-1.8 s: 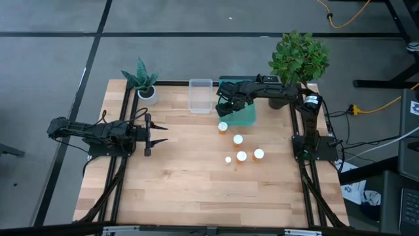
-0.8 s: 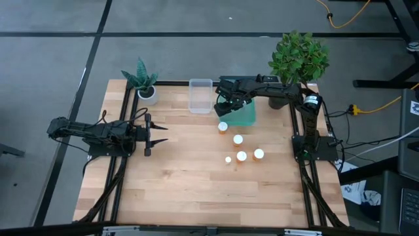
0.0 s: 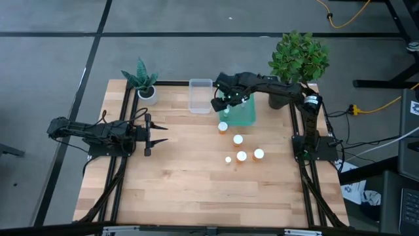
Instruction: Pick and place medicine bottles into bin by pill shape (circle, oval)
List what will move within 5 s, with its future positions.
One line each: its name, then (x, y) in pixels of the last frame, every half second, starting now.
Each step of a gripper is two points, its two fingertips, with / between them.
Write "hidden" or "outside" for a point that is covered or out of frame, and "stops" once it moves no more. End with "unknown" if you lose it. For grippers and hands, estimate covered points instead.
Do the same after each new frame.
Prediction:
robot's right gripper: (222, 108)/(230, 105) (227, 124)/(234, 119) (235, 135)/(240, 128) (238, 161)/(244, 154) (226, 176)/(231, 168) (224, 164)/(230, 157) (225, 161)/(231, 156) (225, 163)/(231, 158) (224, 164)/(230, 159) (226, 161)/(230, 158) (227, 134)/(231, 131)

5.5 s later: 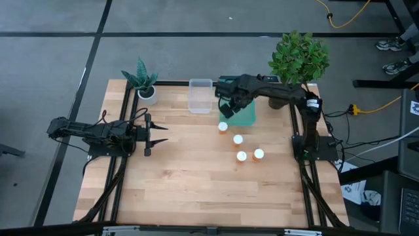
robot's left gripper: (168, 130)/(168, 139) (168, 130)/(168, 139) (168, 130)/(168, 139) (168, 130)/(168, 139) (168, 130)/(168, 139) (168, 130)/(168, 139) (168, 130)/(168, 139) (168, 130)/(168, 139) (168, 130)/(168, 139) (168, 129)/(168, 138) (166, 121)/(167, 128)
robot's right gripper: (237, 109)/(241, 106) (236, 114)/(240, 112) (236, 114)/(241, 112) (236, 112)/(241, 109) (241, 112)/(247, 109) (254, 118)/(258, 112) (275, 136)/(280, 131) (262, 138)/(265, 132) (256, 130)/(258, 124) stops

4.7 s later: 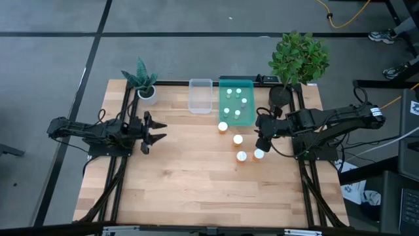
orange pill bottle with white cap: (238, 141) (238, 141) (238, 141) (238, 141) (238, 141) (236, 140) (230, 136) (230, 136) (230, 136) (230, 135) (228, 132)
orange pill bottle with white cap: (241, 157) (241, 157) (241, 157) (241, 157) (241, 157) (241, 157) (241, 157) (241, 157) (236, 153) (225, 144) (216, 142)
orange pill bottle with white cap: (258, 155) (258, 155) (258, 155) (258, 155) (256, 154) (247, 144) (240, 136) (240, 135) (240, 135) (240, 135) hidden
robot's right gripper: (255, 131)/(257, 124) (254, 130)/(257, 124) (259, 140)/(261, 134) (270, 157)/(274, 153) (262, 160)/(265, 156) (248, 149)/(252, 144) (241, 142)/(244, 137) (252, 159)/(254, 154) (239, 160)/(242, 155) (228, 144)/(231, 138) (221, 146)/(223, 140)

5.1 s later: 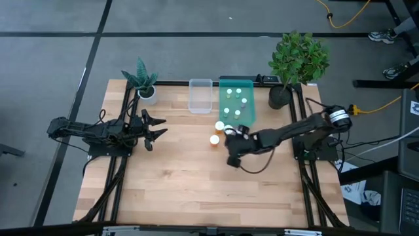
orange pill bottle with white cap: (219, 127) (219, 127) (219, 127) (215, 126) (212, 125) (211, 125) (210, 124) (207, 122) (203, 119) stops
orange pill bottle with white cap: (228, 131) (228, 131) (228, 131) (224, 131) (220, 130) (219, 130) (218, 129) (216, 126) (211, 122) stops
orange pill bottle with white cap: hidden (240, 134) (240, 134) (233, 135) (227, 136) (226, 136) (225, 136) (220, 133) (209, 131) stops
robot's right gripper: (227, 148)/(229, 142) (258, 152)/(261, 147) (246, 141)/(249, 135) (231, 138)/(233, 132) (234, 144)/(236, 138) (240, 149)/(242, 143) (237, 143)/(239, 137) (222, 138)/(223, 133) (217, 135)/(218, 129) (238, 146)/(240, 140) (260, 148)/(264, 142)

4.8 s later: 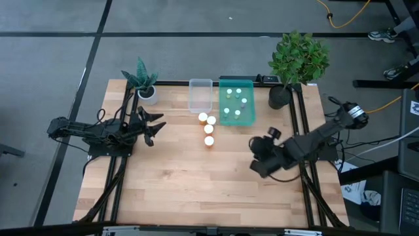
robot's left gripper: (164, 115)/(166, 122) (164, 115)/(166, 122) (164, 115)/(166, 122) (164, 115)/(166, 122) (164, 115)/(166, 122) (164, 115)/(166, 122) (168, 122)/(169, 130) (192, 134)/(193, 142) (200, 139)/(204, 147) (212, 146)/(214, 155) (203, 140)/(207, 151)
robot's right gripper: (252, 149)/(256, 142) (263, 149)/(267, 143) (230, 182)/(228, 174) (243, 143)/(243, 135) (257, 138)/(258, 132) (261, 137)/(262, 130) (264, 131)/(266, 124) stops

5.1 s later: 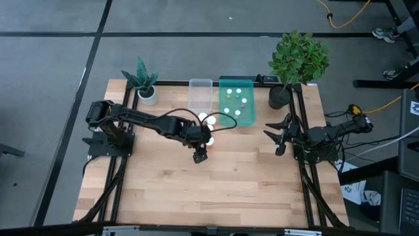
orange pill bottle with white cap: (209, 142) hidden hidden hidden hidden hidden hidden hidden hidden hidden (201, 96)
robot's left gripper: (203, 140)/(206, 151) (202, 144)/(206, 155) (205, 135)/(211, 144) (207, 135)/(213, 144) (209, 134)/(215, 143) (210, 135)/(214, 142) (209, 133)/(213, 139) (206, 85)/(211, 90) (196, 84)/(201, 88) (199, 88)/(205, 93) (200, 84)/(208, 91)

